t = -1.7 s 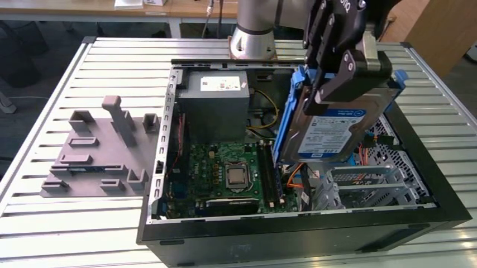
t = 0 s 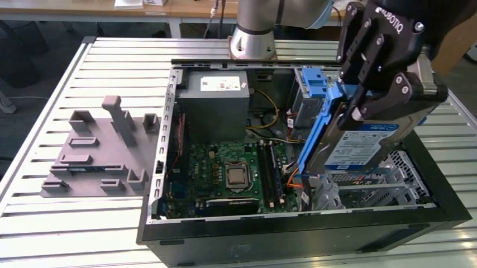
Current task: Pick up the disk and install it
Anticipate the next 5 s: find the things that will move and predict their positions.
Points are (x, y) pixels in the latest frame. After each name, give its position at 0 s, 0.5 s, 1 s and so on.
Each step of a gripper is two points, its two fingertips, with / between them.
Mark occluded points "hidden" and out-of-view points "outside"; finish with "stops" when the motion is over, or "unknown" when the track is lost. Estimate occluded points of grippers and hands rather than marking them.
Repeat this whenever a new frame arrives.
hard drive in blue caddy: (364, 130) (367, 131) (371, 132) (375, 134) (380, 135) (386, 135) (390, 136) (392, 137) (393, 139) stops
gripper: (339, 108)/(346, 125) (349, 108)/(357, 126) (355, 109)/(363, 127) (355, 111)/(364, 128) (363, 111)/(371, 129) (371, 112)/(380, 129) (376, 113)/(386, 130) (379, 115)/(389, 132) (380, 117)/(390, 134) (381, 119)/(391, 136) (381, 121)/(390, 139)

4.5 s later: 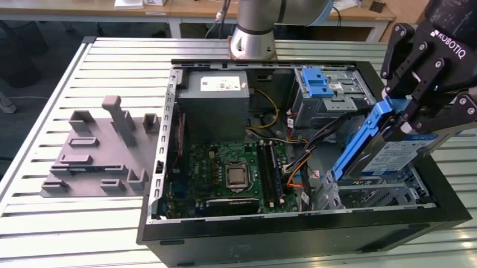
hard drive in blue caddy: (393, 141) (391, 142) (390, 143) (389, 145) (389, 146) (388, 146) (388, 147) (387, 148) (382, 155) (361, 183) (356, 188)
gripper: (381, 119)/(391, 136) (381, 121)/(390, 139) (380, 124)/(389, 142) (379, 126)/(388, 144) (378, 127)/(388, 144) (378, 128)/(387, 145) (377, 129)/(386, 146) (376, 130)/(385, 147) (375, 132)/(384, 149) (371, 133)/(382, 154) (371, 138)/(378, 154)

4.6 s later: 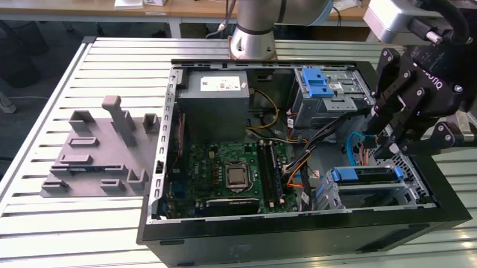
gripper: (371, 133)/(382, 155) (371, 140)/(378, 153) (372, 148)/(373, 149) (370, 151)/(371, 152) (370, 152)/(370, 152) (369, 153)/(370, 153) (369, 153)/(369, 153) (374, 153)/(374, 153) (382, 151)/(382, 152) (389, 149)/(389, 149) (390, 148)/(390, 148)

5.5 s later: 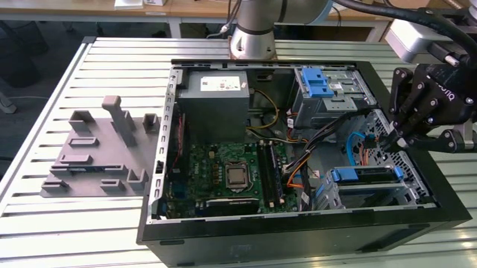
gripper: (390, 148)/(390, 148) (390, 148)/(390, 148) (390, 146)/(390, 147) (392, 145)/(392, 145) (391, 143)/(391, 143) (390, 141)/(390, 141) (388, 138)/(388, 138) (385, 134)/(385, 134) (382, 129)/(382, 130) (380, 126)/(380, 126) (379, 125)/(379, 125)

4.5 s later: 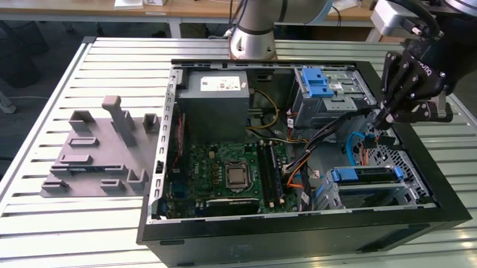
gripper: (380, 126)/(380, 126) (379, 125)/(379, 125) (381, 125)/(381, 125) (387, 130)/(387, 130) (388, 130)/(388, 130) (389, 131)/(389, 131) (389, 131)/(390, 135) (387, 131)/(390, 139) (385, 130)/(388, 140) (385, 131)/(388, 141) (384, 134)/(387, 144)

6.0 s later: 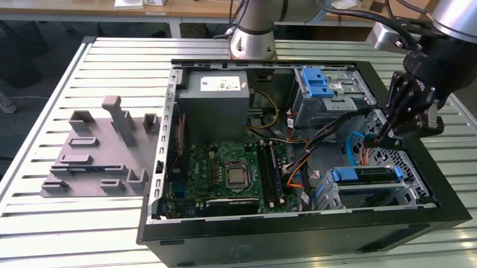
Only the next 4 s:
gripper: (384, 140)/(385, 143) (384, 142)/(385, 145) (385, 144)/(386, 148) (387, 148)/(388, 151) (387, 149)/(388, 152) (386, 151)/(387, 155) (385, 153)/(387, 157) stops

